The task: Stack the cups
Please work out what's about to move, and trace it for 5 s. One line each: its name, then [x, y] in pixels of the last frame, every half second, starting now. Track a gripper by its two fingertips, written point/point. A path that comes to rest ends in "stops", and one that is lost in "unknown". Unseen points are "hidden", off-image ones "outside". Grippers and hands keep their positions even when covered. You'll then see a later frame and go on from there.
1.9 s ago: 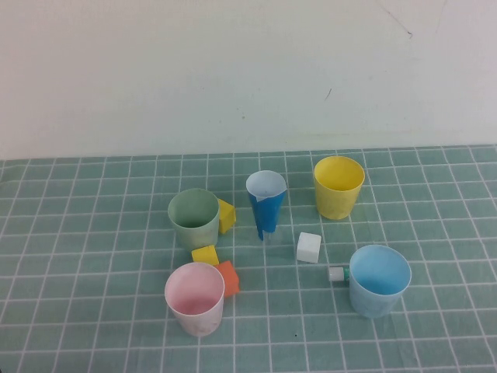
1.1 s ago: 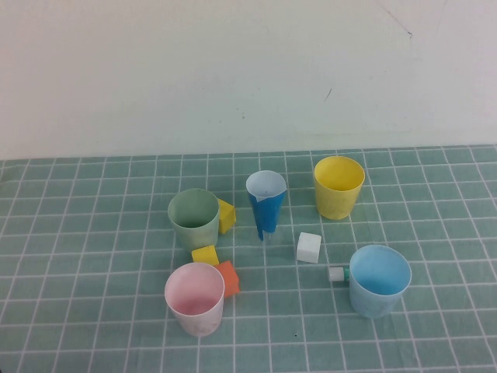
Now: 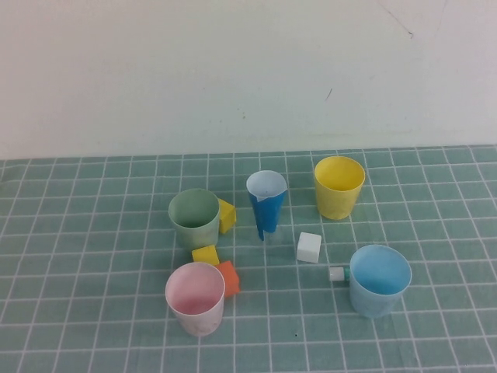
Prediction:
green cup: [194, 219] [194, 219] [194, 219] [194, 219] [193, 219] [177, 200] [171, 249] [184, 279] [191, 289] stops
robot's left gripper: outside [47, 213]/[47, 213] [164, 200]/[164, 200] [167, 186]/[197, 193] [182, 212]/[184, 212] [158, 168]/[159, 168] [150, 249]/[151, 249] [162, 247]/[163, 247] [148, 215]/[162, 219] [40, 118]/[41, 118] [35, 262]/[35, 262]
robot's right gripper: outside outside outside outside outside outside outside outside outside outside [386, 182]/[386, 182]

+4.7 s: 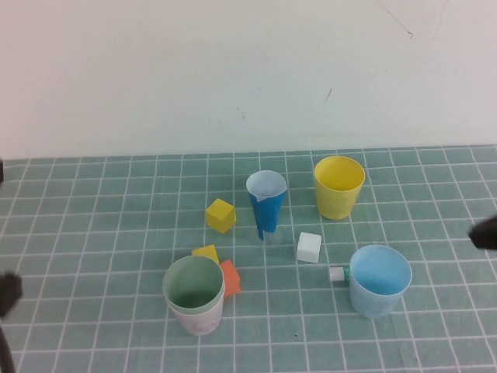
yellow cup: [339, 186] [339, 186] [339, 187] [347, 184] [380, 158] [395, 207] [395, 249] [382, 267] [380, 272] [362, 231] [288, 194]
light blue cup: [379, 281] [379, 281] [379, 281] [379, 281] [379, 281] [379, 281] [379, 280] [378, 280] [378, 281] [357, 239] [280, 203]
robot's left gripper: [0, 161]/[1, 161] [28, 246]/[28, 246] [18, 234]/[18, 234] [15, 231]/[16, 231] [15, 231]/[15, 231] [15, 231]/[15, 231] [19, 235]/[19, 235] [23, 240]/[23, 240] stops
robot's right gripper: [477, 242]/[477, 242] [357, 164]/[359, 161] [339, 166]/[355, 148] [353, 187]/[355, 186] [389, 133]/[390, 132] [418, 213]/[419, 212] [406, 233]/[407, 232] [399, 245]/[401, 242] [383, 250]/[395, 234] [382, 261]/[383, 259] [255, 171]/[256, 168]

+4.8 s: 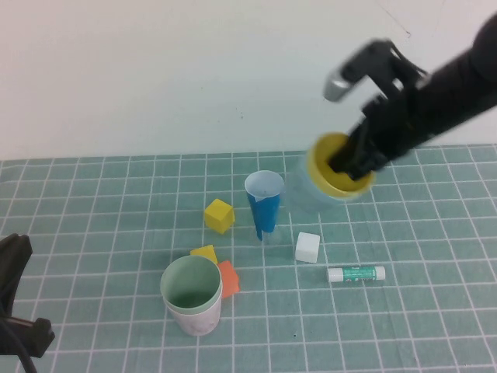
green cup: [193, 290] [193, 290] [200, 289] [203, 290] [192, 295] stops
yellow cup: [334, 169] [220, 232] [222, 247] [214, 265] [189, 280] stops
light blue cup: [325, 176] [214, 242] [216, 256] [211, 273] [190, 288] stops
robot's left gripper: [25, 243]/[25, 243] [24, 242]/[24, 242] [22, 240]/[23, 240] [22, 240]/[22, 240] [23, 240]/[23, 240] [24, 242]/[24, 242] [25, 242]/[25, 242] [30, 249]/[30, 249] [30, 250]/[30, 250] [28, 251]/[28, 251] outside
robot's right gripper: [332, 169]/[334, 167] [221, 219]/[223, 217] [220, 234]/[221, 232] [214, 252]/[217, 244] [193, 234]/[199, 218] [318, 106]/[318, 105] outside outside outside stops

